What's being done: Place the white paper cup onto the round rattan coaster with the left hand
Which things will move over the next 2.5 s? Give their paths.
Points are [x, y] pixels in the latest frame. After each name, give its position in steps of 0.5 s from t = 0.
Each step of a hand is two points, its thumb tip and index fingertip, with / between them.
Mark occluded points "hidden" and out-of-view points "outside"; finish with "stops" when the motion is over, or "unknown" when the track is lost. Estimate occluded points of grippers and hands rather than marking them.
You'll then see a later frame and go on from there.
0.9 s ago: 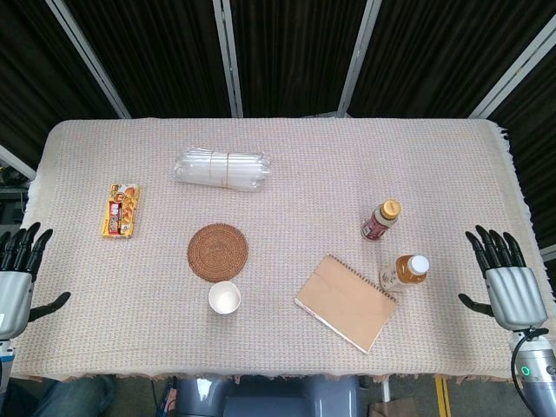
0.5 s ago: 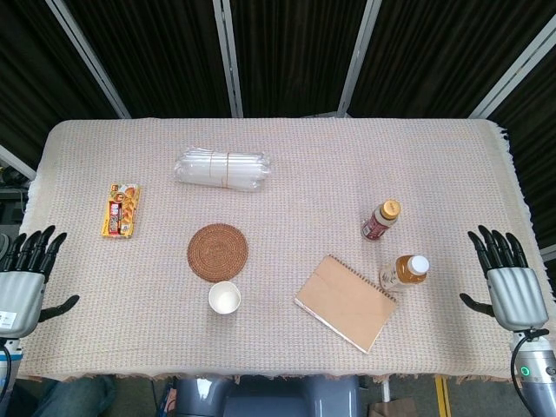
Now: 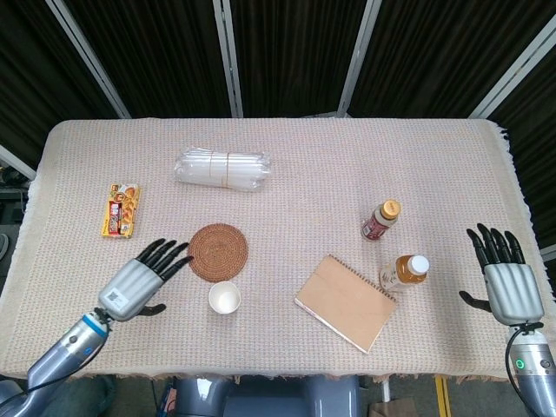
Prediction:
white paper cup: [224, 298] [224, 298] [222, 291] [208, 256] [210, 242] [215, 242]
left robot hand: [164, 307]/[191, 258] [210, 312]/[247, 279] [216, 306]/[239, 284] [204, 271]/[222, 246] [206, 258]/[222, 226] [191, 250]/[207, 201]
right robot hand: [460, 293]/[468, 230] [472, 288]/[484, 226] stops

